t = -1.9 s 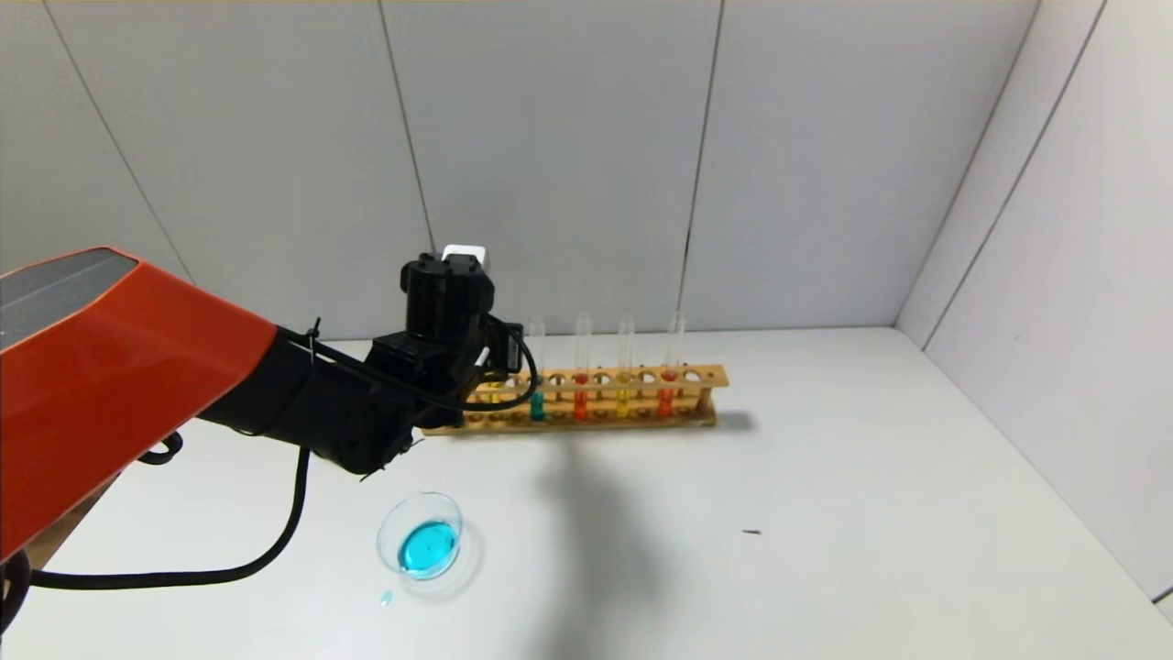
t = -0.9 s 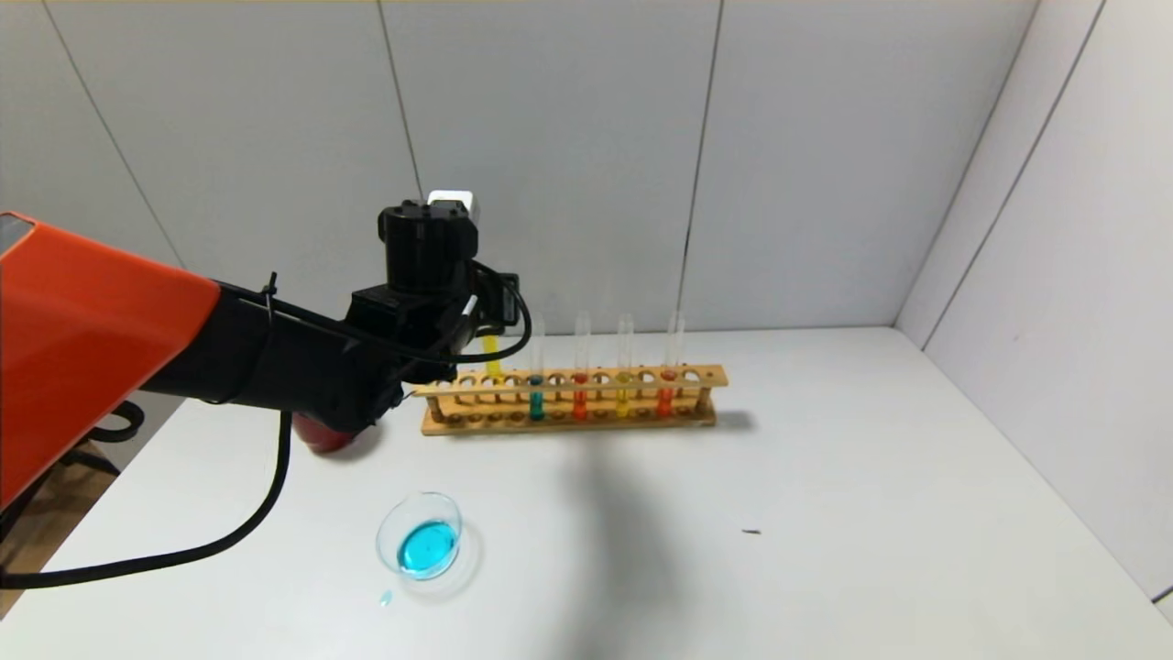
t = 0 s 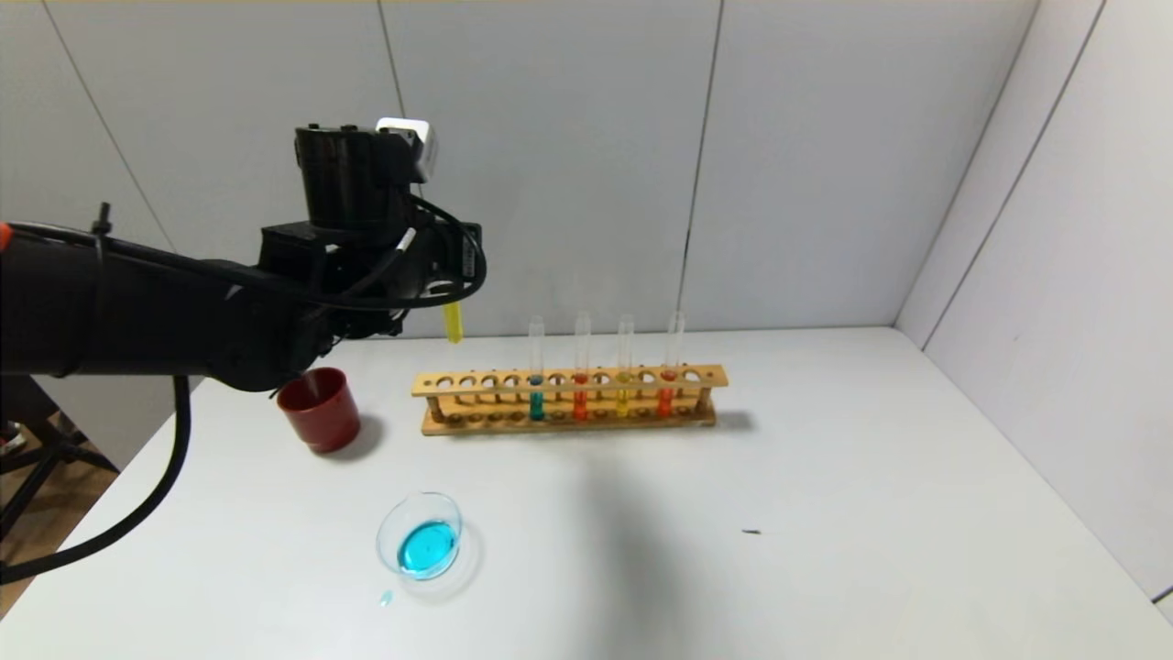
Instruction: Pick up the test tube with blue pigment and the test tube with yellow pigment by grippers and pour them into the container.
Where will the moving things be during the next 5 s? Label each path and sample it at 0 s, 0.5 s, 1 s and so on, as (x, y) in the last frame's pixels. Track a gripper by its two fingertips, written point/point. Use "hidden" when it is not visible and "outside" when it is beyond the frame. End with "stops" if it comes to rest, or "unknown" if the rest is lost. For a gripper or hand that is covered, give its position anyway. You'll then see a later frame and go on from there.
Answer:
test tube with yellow pigment: (447, 271) (372, 342) (297, 454) (280, 530) (301, 574) (302, 579) (301, 584) (290, 574) (291, 557) (288, 532) (288, 521)
robot's left gripper: (447, 231)/(461, 232) (377, 280)/(393, 282) (300, 394)/(317, 398) (300, 465)/(316, 472) (331, 508)/(344, 516) (337, 532)/(349, 541) (336, 552)/(345, 564) (346, 533)/(353, 545) (354, 519)/(360, 532) (352, 499)/(357, 512) (356, 491)/(360, 504)

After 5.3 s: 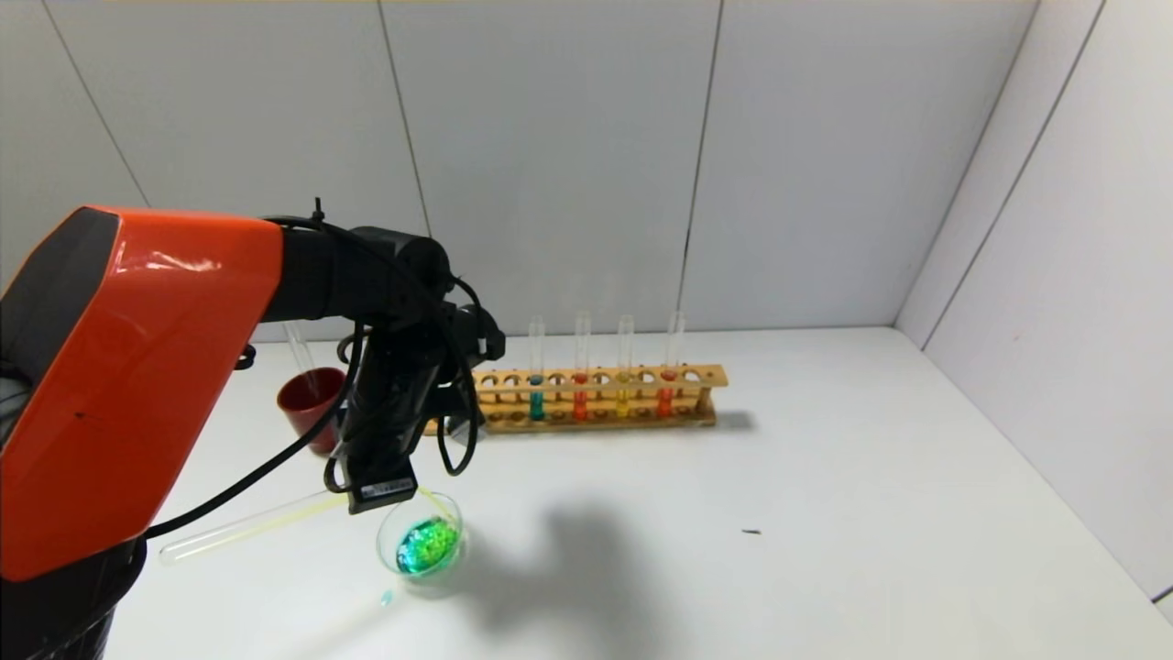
test tube with yellow pigment: (288, 515) (278, 517) (272, 517) (277, 516) (284, 513) (292, 511) (315, 513) (319, 515) (326, 515) (332, 514) (334, 491)
robot's left gripper: (355, 492)/(359, 505) (342, 504)/(345, 517) (335, 505)/(337, 519) (331, 507)/(333, 521) (332, 519)/(333, 534) (331, 520)/(332, 536) (356, 518)/(357, 533) (362, 521)/(363, 536) (364, 519)/(364, 534) (393, 502)/(398, 515) (372, 497)/(377, 511)

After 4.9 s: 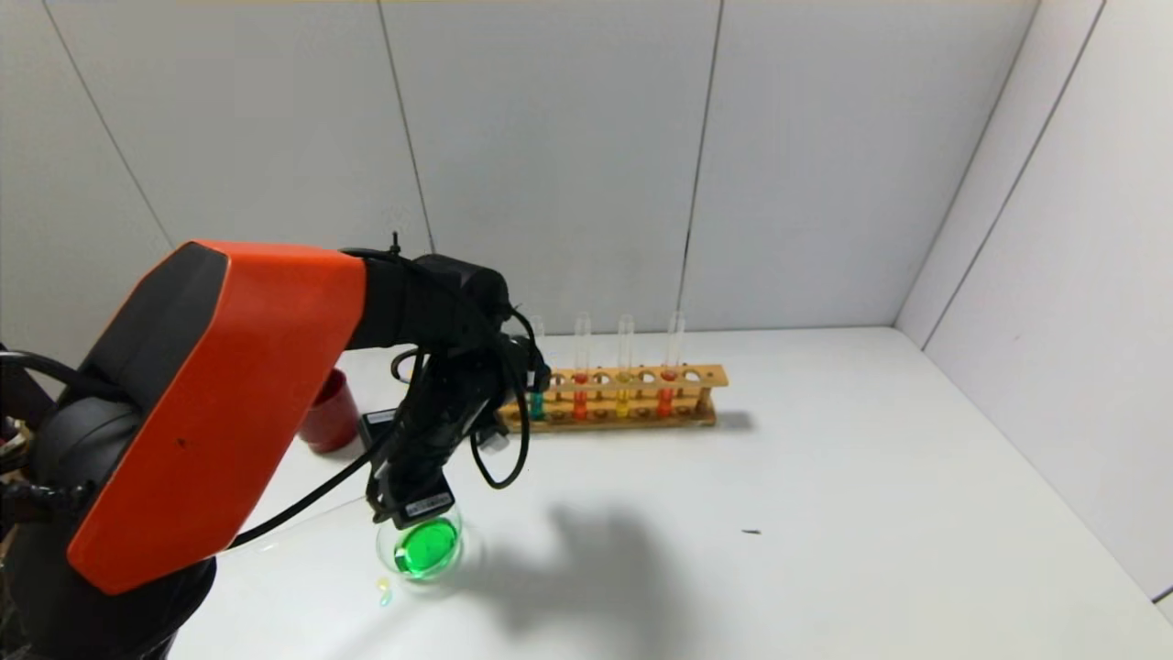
test tube with yellow pigment: (334, 511) (334, 434) (335, 357) (308, 280) (286, 232) (284, 245) (289, 264) (297, 292) (304, 323) (313, 345) (316, 352)
robot's left gripper: (379, 502)/(384, 515) (375, 453)/(383, 464) (364, 322)/(378, 328) (283, 192)/(300, 194) (271, 177)/(287, 176) (257, 200)/(272, 198) (265, 217)/(280, 215) (278, 245)/(291, 244) (291, 274)/(304, 272) (303, 295)/(315, 293) (306, 305)/(319, 304)

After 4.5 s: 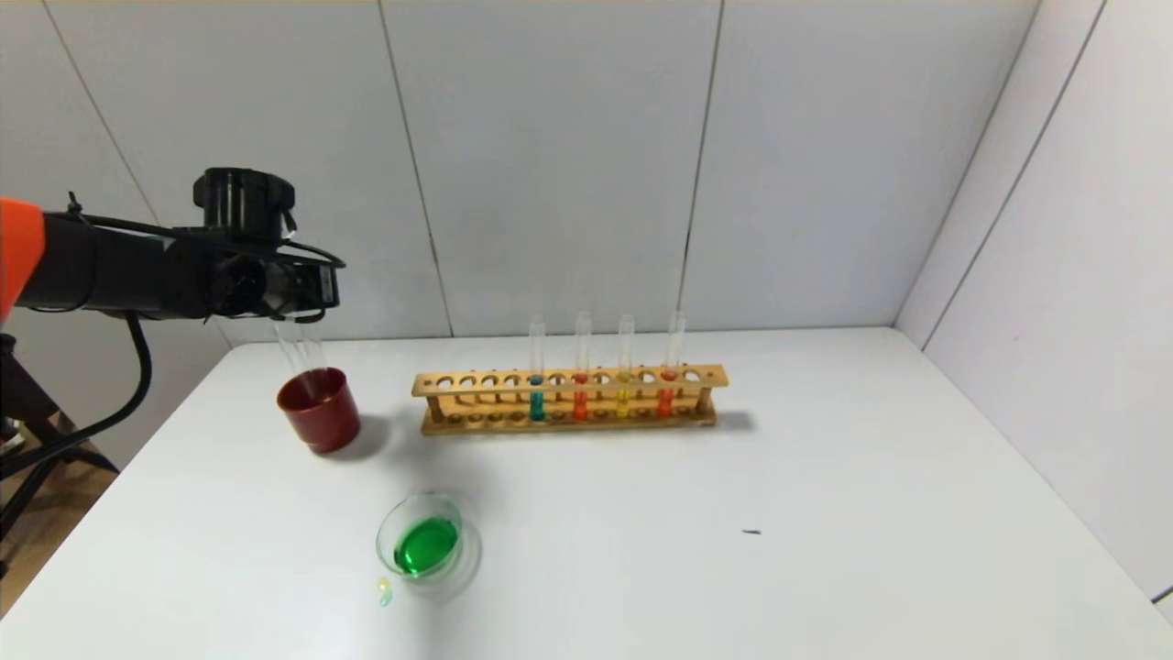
test tube with yellow pigment: (313, 346) (316, 352) (320, 358) (313, 369) (307, 377) stops
robot's left gripper: (303, 297)/(316, 296) (306, 305)/(319, 304) (306, 309)/(323, 307) (290, 321)/(353, 314) (277, 306)/(354, 297) (264, 278)/(350, 273) (175, 267)/(284, 269) (20, 351)/(169, 353) outside/(48, 476) outside outside

